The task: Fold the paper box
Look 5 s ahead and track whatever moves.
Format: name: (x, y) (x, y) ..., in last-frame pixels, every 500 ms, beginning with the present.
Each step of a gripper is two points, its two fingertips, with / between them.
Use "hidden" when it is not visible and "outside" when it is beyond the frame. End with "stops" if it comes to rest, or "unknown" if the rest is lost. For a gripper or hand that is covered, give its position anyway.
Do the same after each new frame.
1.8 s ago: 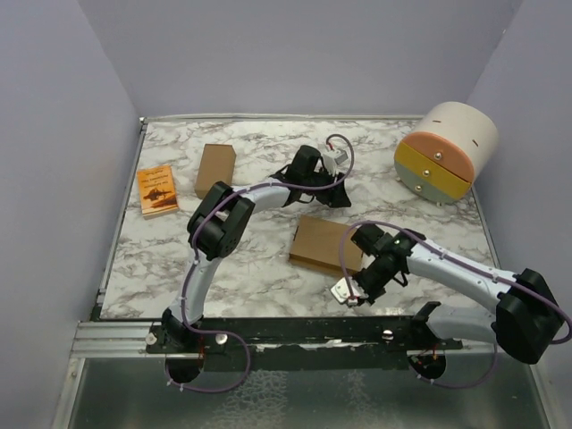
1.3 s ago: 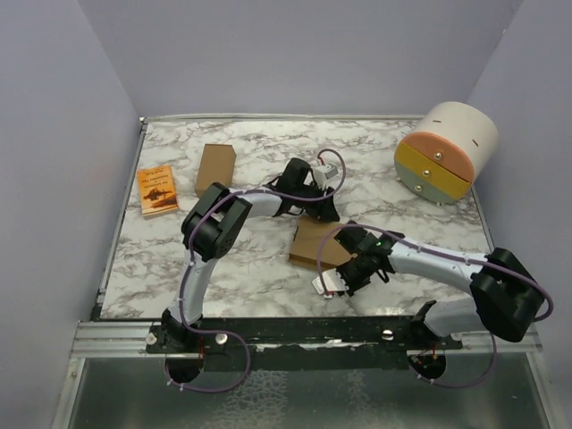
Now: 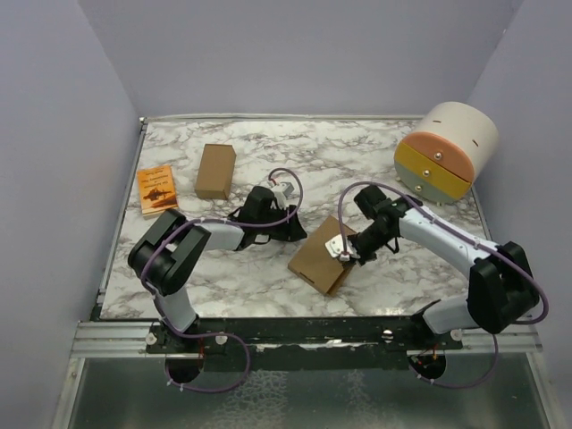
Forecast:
robot's left gripper: (297, 233)/(306, 235) (287, 240)/(293, 241) (294, 250)/(299, 251) (294, 253)/(300, 254) (294, 254)/(300, 254) (295, 252)/(299, 253) (295, 252)/(300, 253) (296, 251)/(301, 252) (296, 250)/(302, 251) (288, 224)/(298, 224) (313, 214)/(321, 217)
robot's right gripper: (344, 267)/(343, 265) (345, 299)/(344, 297) (336, 287)/(335, 285) (345, 300)/(343, 298) (339, 309)/(338, 308) (325, 298)/(324, 297) (337, 319)/(336, 318) (321, 305)/(320, 304) (323, 307)/(321, 305) (351, 273)/(350, 271) (383, 268)/(383, 267)

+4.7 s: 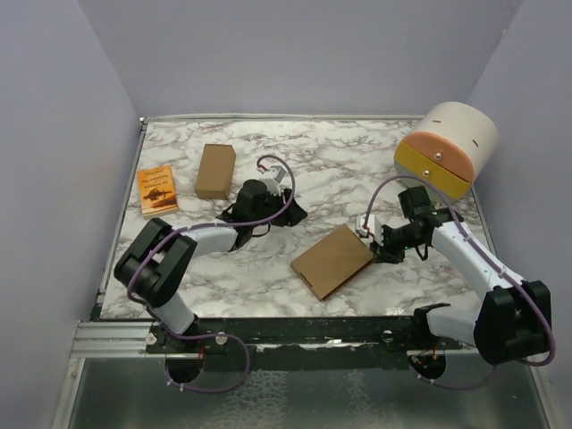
flat brown cardboard box: (333, 261) (328, 259) (320, 255) (316, 251) (317, 249) (320, 247) (318, 239) (313, 226) stops
robot's left gripper: (297, 212)/(307, 214) (315, 222)/(321, 223) (298, 221)/(303, 221) (283, 225)/(290, 225) (296, 220)/(300, 221) (277, 231)/(284, 232) (293, 247)/(299, 247) (277, 233)/(286, 234) (284, 249)/(286, 250) (289, 249)/(292, 249) (290, 250)/(292, 250)
robot's right gripper: (373, 261)/(373, 256) (379, 270)/(379, 269) (345, 245)/(345, 243) (354, 235)/(354, 232) (344, 227)/(344, 225) (353, 245)/(352, 241) (342, 271)/(341, 268) (344, 240)/(344, 236) (340, 251)/(340, 250) (341, 254)/(341, 252) (343, 254)/(343, 252)

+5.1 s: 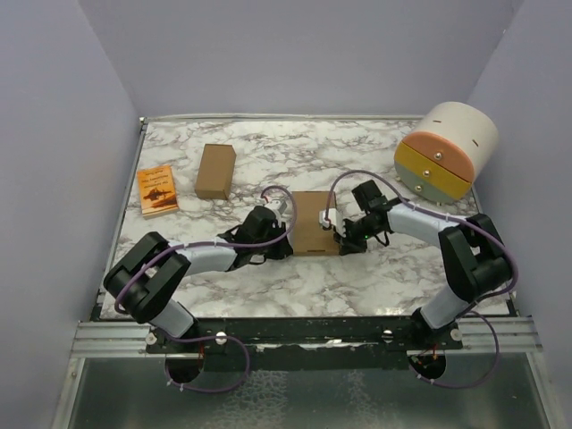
flat brown cardboard box: (315, 223) (314, 222) (316, 221) (317, 221) (317, 221) (318, 220) (319, 218) (323, 217) (326, 216) stops
robot's left gripper: (292, 252)/(294, 252) (276, 237)/(283, 238) (286, 219)/(293, 219) (269, 222)/(279, 223) (267, 220)/(286, 218) (273, 227)/(289, 223) (281, 231)/(297, 227) (290, 229)/(305, 225) (300, 228)/(314, 223) (305, 228)/(319, 223) (311, 227)/(321, 223)
robot's right gripper: (339, 254)/(339, 252) (356, 228)/(356, 226) (324, 205)/(324, 203) (338, 203)/(348, 180) (328, 221)/(342, 214) (331, 218)/(337, 217) (339, 215)/(343, 214) (344, 214)/(346, 214) (347, 214)/(350, 215) stops

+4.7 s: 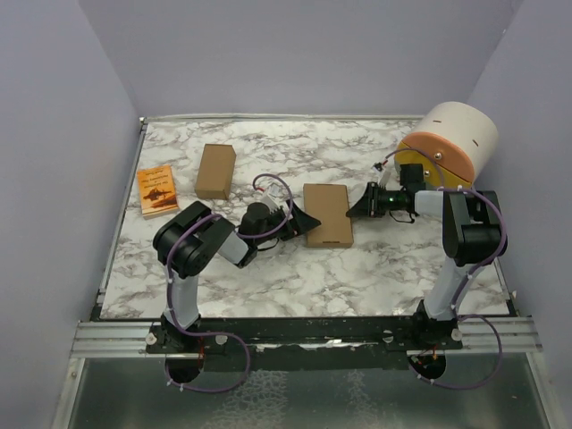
flat brown cardboard box: (328, 215) (331, 215) (333, 214) (330, 214) (300, 199) (264, 180) (247, 166) (243, 162) (249, 170) (254, 177) (255, 178)
robot's left gripper: (307, 227)/(320, 222) (313, 226)/(320, 223) (316, 224)/(323, 221) (315, 225)/(320, 223) (287, 222)/(293, 220) (240, 180)/(249, 179) (238, 163)/(248, 164) (241, 150)/(250, 153) (252, 161)/(260, 166) (262, 169)/(282, 184) (236, 171)/(259, 171)
robot's right gripper: (349, 215)/(351, 215) (352, 214)/(354, 215) (352, 214)/(354, 215) (350, 215)/(354, 216) (350, 211)/(354, 208) (351, 209)/(355, 203) (351, 209)/(355, 203) (351, 209)/(355, 203) (351, 209)/(355, 203) (352, 210)/(356, 203) (362, 192)/(374, 174)

